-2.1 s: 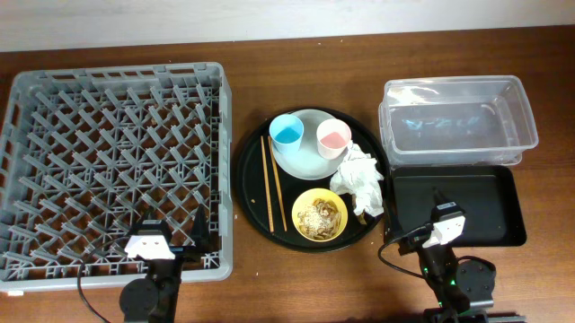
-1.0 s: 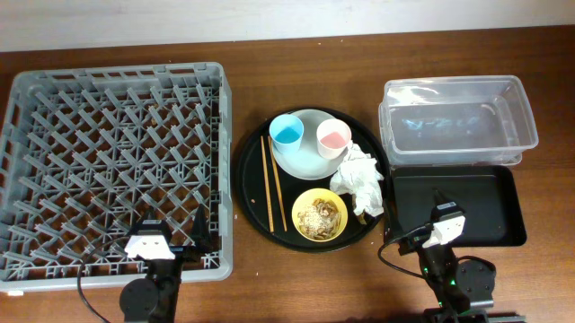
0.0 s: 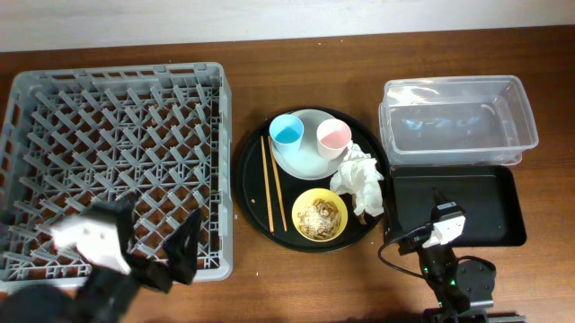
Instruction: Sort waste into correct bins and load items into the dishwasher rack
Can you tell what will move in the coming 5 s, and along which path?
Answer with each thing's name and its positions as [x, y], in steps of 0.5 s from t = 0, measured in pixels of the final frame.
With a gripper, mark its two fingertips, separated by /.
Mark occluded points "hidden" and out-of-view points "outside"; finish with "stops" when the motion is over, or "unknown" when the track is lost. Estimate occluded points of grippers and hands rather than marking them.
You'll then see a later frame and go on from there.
robot's left gripper: [139, 195]/[198, 209] [172, 139]/[216, 140] [240, 168]/[254, 168] [258, 183]/[271, 184] [262, 180]/[273, 181] [263, 182]/[273, 182] [261, 180]/[272, 180] [262, 182]/[272, 182] [263, 182]/[271, 182] [255, 171]/[275, 169] [258, 187]/[272, 184]

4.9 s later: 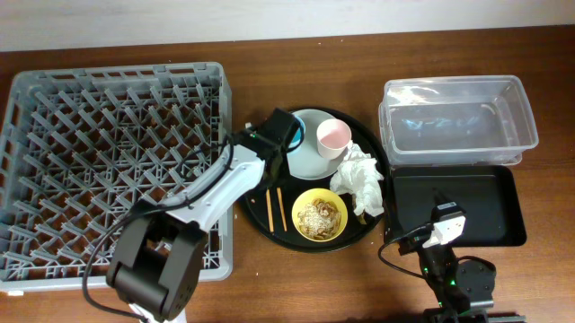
wooden chopstick: [267, 184] [267, 184] [263, 170] [223, 156] [213, 164] [217, 172] stops
blue cup: [288, 133] [288, 133] [290, 133] [290, 133] [290, 133] [290, 133] [290, 133] [290, 133] [290, 133] [295, 131] [306, 125]
robot's left gripper: [259, 182]/[273, 180] [259, 187]/[269, 185] [264, 172]/[264, 172] [206, 139]/[206, 139] [199, 150]/[213, 150] [202, 149]/[237, 148] [263, 164]/[279, 163] [268, 181]/[279, 180] [271, 184]/[281, 183] [275, 185]/[277, 185] [277, 174]/[277, 174]

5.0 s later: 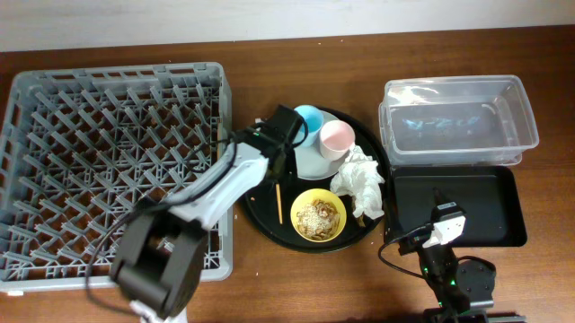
wooden chopstick: [276, 175] [221, 168] [209, 175] [208, 186] [208, 194] stops
crumpled white napkin: [359, 180] [359, 180] [359, 180] [359, 180] [359, 180] [359, 180] [359, 180] [359, 181] [359, 184] [363, 182] [384, 161]
robot's left gripper: [277, 174]/[277, 174] [222, 160]/[222, 160] [209, 164]/[209, 164] [199, 163]/[210, 163] [199, 164]/[220, 163] [207, 155]/[252, 154] stops
robot's right gripper: [387, 201]/[431, 190] [387, 201]/[431, 190] [387, 201]/[431, 190] [387, 201]/[431, 190] [387, 201]/[431, 190] [384, 202]/[427, 187] [405, 194]/[454, 185] [372, 184]/[391, 185] [344, 188]/[377, 186] [360, 199]/[360, 199] [407, 113]/[407, 113]

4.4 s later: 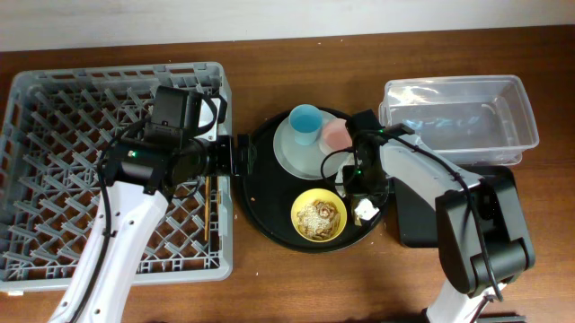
crumpled white napkin: [358, 187] [380, 165] [401, 144] [418, 127] [420, 126] stops
yellow bowl: [319, 214] [319, 214] [319, 214] [320, 214] [323, 211] [327, 208] [331, 204] [336, 199] [337, 196] [338, 197] [343, 200]
food scraps: [319, 219] [319, 219] [319, 219] [320, 218] [323, 216] [326, 213] [330, 208] [336, 202] hidden hidden [344, 205]
robot's right gripper: [358, 196]/[359, 196] [387, 120]/[388, 120] [417, 114]/[453, 126] [354, 156]/[392, 155] [313, 220]/[314, 220] [338, 206]/[339, 206] [365, 185]/[367, 185] [319, 205]/[341, 196] [313, 215]/[326, 209] [316, 217]/[323, 214] [319, 217]/[322, 216]

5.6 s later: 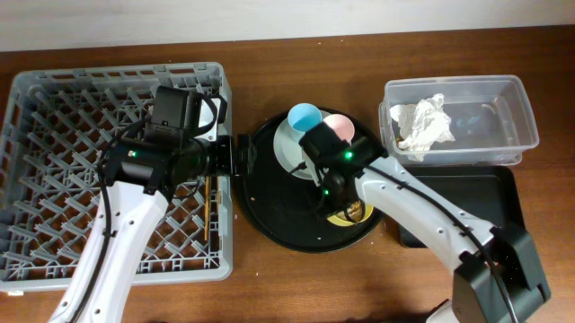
yellow bowl: [347, 200] [398, 188] [418, 184] [438, 180] [454, 176] [450, 174] [445, 173] [405, 183] [327, 209] [317, 219] [318, 219]
food scraps: [347, 204] [399, 190] [417, 198] [435, 206] [449, 213] stops
robot's right gripper: [322, 209]/[322, 209] [369, 186]/[369, 186] [436, 171]/[436, 171] [452, 173]/[452, 173] [472, 170]/[472, 170] [470, 171]/[470, 172] [468, 173]/[468, 174] [392, 168]/[393, 168] [303, 211]/[303, 211] [303, 209]/[317, 203] [317, 153]/[338, 138]

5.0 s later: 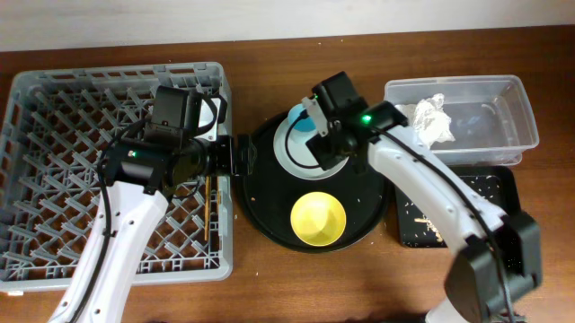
pink cup: hidden hidden hidden [347, 133] [332, 132] [297, 141] [289, 142] [294, 143] [288, 140] [245, 130] [196, 127]
robot's left gripper: [208, 156]/[253, 154] [208, 156]/[253, 154] [208, 156]/[253, 154] [209, 155]/[254, 154] [293, 144]/[303, 170] [300, 149]/[300, 172] [298, 150]/[299, 169] [299, 150]/[299, 170] [294, 145]/[294, 165] [251, 126]/[260, 138] [166, 138]/[193, 134]
robot's right gripper: [317, 153]/[338, 138] [323, 150]/[325, 148] [333, 129]/[333, 129] [348, 128]/[348, 128] [338, 142]/[338, 142] [305, 157]/[305, 157] [301, 159]/[301, 146] [330, 134]/[330, 133] [308, 174]/[308, 174] [328, 164]/[329, 161] [341, 170]/[363, 144]

